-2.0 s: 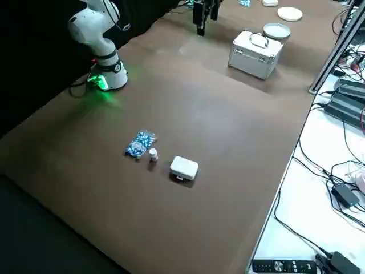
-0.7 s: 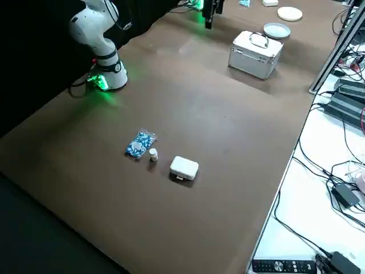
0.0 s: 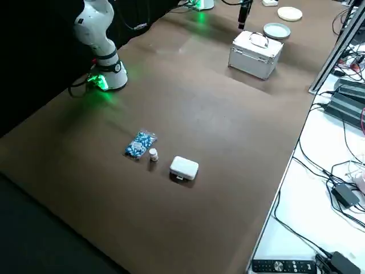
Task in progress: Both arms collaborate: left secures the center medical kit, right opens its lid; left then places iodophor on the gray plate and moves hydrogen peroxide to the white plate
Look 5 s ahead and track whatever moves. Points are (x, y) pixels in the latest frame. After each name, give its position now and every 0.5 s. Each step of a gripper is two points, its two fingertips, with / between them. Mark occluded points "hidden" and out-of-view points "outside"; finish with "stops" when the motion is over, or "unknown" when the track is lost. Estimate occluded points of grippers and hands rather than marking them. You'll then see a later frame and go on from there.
left gripper: (241, 29)/(247, 18) (254, 28)/(267, 25) (257, 32)/(275, 32) (255, 38)/(278, 39) (254, 38)/(277, 39) (253, 38)/(276, 39) (253, 39)/(275, 39) (252, 41)/(274, 39) (254, 40)/(269, 38) (256, 39)/(264, 38) (257, 38)/(262, 37)

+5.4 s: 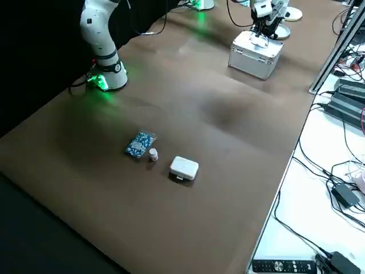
left gripper: (257, 37)/(260, 36) (256, 36)/(259, 36) (256, 36)/(258, 35) (255, 35)/(258, 35) (254, 36)/(257, 35) (247, 42)/(250, 42) (244, 47)/(247, 47) (243, 51)/(246, 50) (242, 53)/(245, 51) (242, 55)/(244, 53) (241, 57)/(244, 53)

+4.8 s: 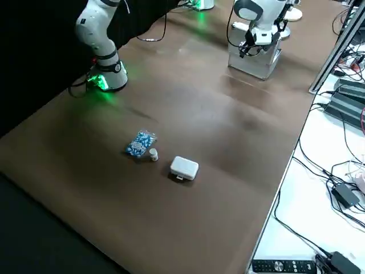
left gripper: (241, 56)/(244, 54) (241, 58)/(245, 51) (240, 58)/(244, 47) (240, 58)/(243, 46) (241, 58)/(243, 46) (242, 58)/(242, 46) (240, 61)/(244, 47) (237, 62)/(243, 47) (228, 53)/(237, 38) (218, 48)/(228, 32) (207, 42)/(219, 27)

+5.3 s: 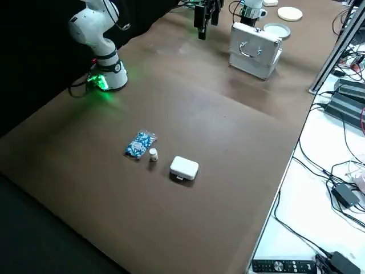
right gripper: (240, 41)/(252, 45) (241, 39)/(253, 43) (242, 38)/(255, 42) (243, 37)/(258, 41) (244, 36)/(260, 40) (245, 38)/(258, 41) (245, 40)/(255, 43) (245, 42)/(253, 44) (244, 43)/(252, 45) stops

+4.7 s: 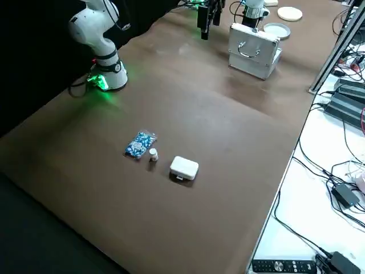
brown iodophor bottle with orange cap: hidden hidden hidden hidden hidden (269, 26) (280, 17) (292, 8) (300, 2) stops
left gripper: (205, 39)/(216, 25) (205, 39)/(216, 25) (205, 39)/(216, 25) (205, 39)/(216, 25) (205, 40)/(216, 25) (205, 41)/(216, 27) (202, 44)/(214, 29) (200, 47)/(212, 32) stops
right gripper: (244, 44)/(251, 46) (244, 45)/(250, 47) (245, 45)/(250, 47) (251, 37)/(257, 39) (257, 29)/(264, 31) (265, 22)/(273, 23) (277, 15)/(285, 16) (288, 8)/(296, 9) (295, 4)/(303, 5) outside outside

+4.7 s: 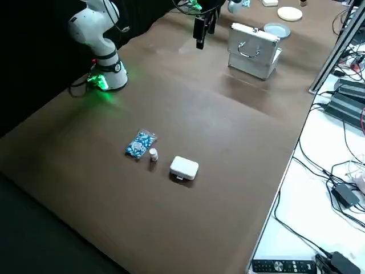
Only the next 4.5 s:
brown iodophor bottle with orange cap: (303, 0) (301, 3) (295, 9) (288, 15) (280, 22) (278, 24) stops
right gripper: outside (297, 1)/(305, 2) (292, 4)/(299, 6) (284, 10)/(292, 11) (277, 15)/(284, 17) (275, 17)/(283, 20) (276, 14)/(288, 19) (276, 13)/(291, 18) outside outside

